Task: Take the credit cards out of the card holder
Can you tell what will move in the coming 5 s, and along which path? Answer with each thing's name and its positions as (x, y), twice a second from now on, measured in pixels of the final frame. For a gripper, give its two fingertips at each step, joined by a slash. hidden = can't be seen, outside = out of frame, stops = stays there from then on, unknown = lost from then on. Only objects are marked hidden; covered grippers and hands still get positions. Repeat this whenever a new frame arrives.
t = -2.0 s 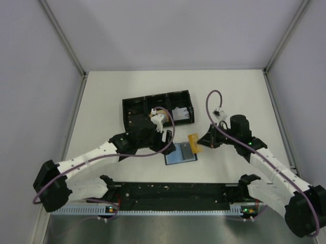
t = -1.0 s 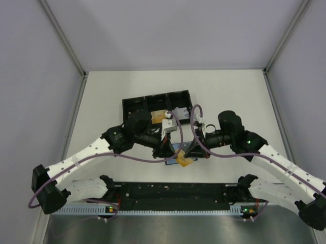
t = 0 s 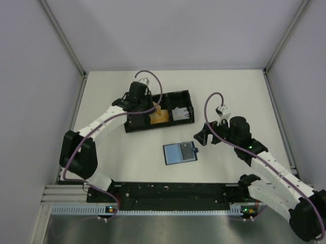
gold credit card: (157, 109) (160, 112) (160, 116) stops
robot's left gripper: (155, 110)/(155, 110) (160, 109)/(160, 109) (156, 111)/(162, 109) (148, 111)/(159, 109) (169, 144)/(178, 145) (167, 154)/(171, 155) stops
robot's right gripper: (195, 136)/(208, 131) (195, 133)/(208, 128) (195, 134)/(208, 129) (195, 138)/(207, 135) (188, 148)/(197, 146) (186, 148)/(193, 146) (187, 149)/(191, 148) (185, 142)/(190, 141) (185, 146)/(191, 145) (186, 146)/(191, 145) (185, 147)/(189, 147)

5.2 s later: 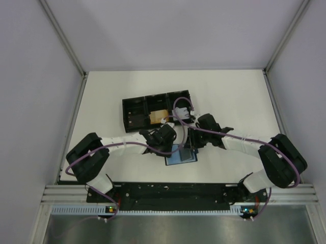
black credit card: (186, 152) (180, 154) (173, 157) (173, 157) (174, 157) (175, 156) (178, 154) (178, 154) (181, 151) (185, 148) (187, 142)
robot's left gripper: (167, 155)/(171, 156) (162, 157)/(166, 158) (159, 154)/(163, 154) (168, 156)/(170, 156) (169, 158)/(169, 158) (169, 158)/(169, 158) (169, 158)/(169, 158) (169, 158)/(169, 158) (166, 159)/(166, 159) (160, 148)/(170, 150) (159, 136)/(174, 134)
robot's right gripper: (184, 147)/(187, 147) (173, 149)/(176, 148) (170, 154)/(173, 153) (178, 150)/(181, 149) (175, 152)/(179, 152) (178, 153)/(178, 153) (181, 151)/(182, 151) (178, 151)/(179, 151) (186, 148)/(186, 148) (191, 144)/(191, 144) (184, 143)/(184, 143)

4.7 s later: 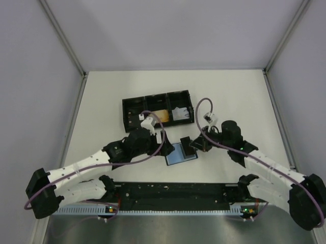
black credit card: (187, 146) (187, 139) (185, 132) (184, 129) (157, 127) (127, 110) (133, 113) (134, 118) (136, 118) stops
robot's left gripper: (159, 147)/(174, 148) (157, 129)/(171, 123) (166, 130)/(179, 122) (178, 124)/(178, 124) (154, 125)/(154, 125) (132, 111)/(132, 111) (135, 108)/(135, 108) (134, 114)/(139, 112) (123, 108)/(133, 103) (140, 112)/(143, 111) (135, 115)/(137, 114)
robot's right gripper: (190, 144)/(190, 144) (182, 137)/(182, 137) (184, 130)/(184, 130) (183, 130)/(183, 130) (183, 132)/(199, 120) (190, 134)/(205, 126) stops

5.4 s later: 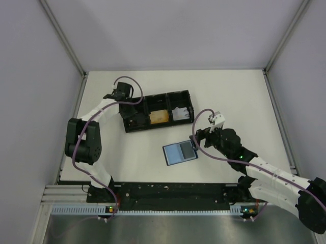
robot's left gripper: (131, 117)/(133, 116) (135, 115)/(143, 112) (153, 136)/(161, 136) (159, 140)/(167, 139) (164, 141)/(172, 140) (166, 143)/(174, 143) (167, 145)/(175, 145) (166, 154)/(171, 153) stops
robot's right gripper: (191, 136)/(205, 129) (191, 136)/(205, 130) (190, 142)/(204, 138) (182, 142)/(196, 138) (184, 141)/(197, 139) (185, 147)/(195, 144) (181, 150)/(190, 147) (179, 144)/(187, 141) (180, 150)/(188, 148) stops

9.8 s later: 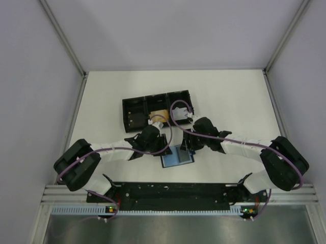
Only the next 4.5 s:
black credit card: (183, 154) (183, 154) (179, 154) (172, 155) (168, 157) (167, 158) (169, 158) (170, 157) (172, 157) (173, 156)
robot's left gripper: (168, 153)/(172, 153) (168, 153)/(172, 153) (168, 153)/(172, 153) (161, 155)/(165, 154) (155, 150)/(159, 149) (161, 159)/(162, 158) (163, 159)/(163, 159) (164, 158)/(164, 158) (164, 158)/(164, 158) (164, 156)/(166, 156)
robot's right gripper: (181, 148)/(187, 147) (181, 149)/(186, 148) (177, 149)/(180, 148) (170, 154)/(173, 153) (170, 154)/(173, 153) (169, 153)/(172, 152) (171, 153)/(174, 152) (174, 153)/(174, 153) (178, 152)/(178, 152) (178, 152)/(178, 152)

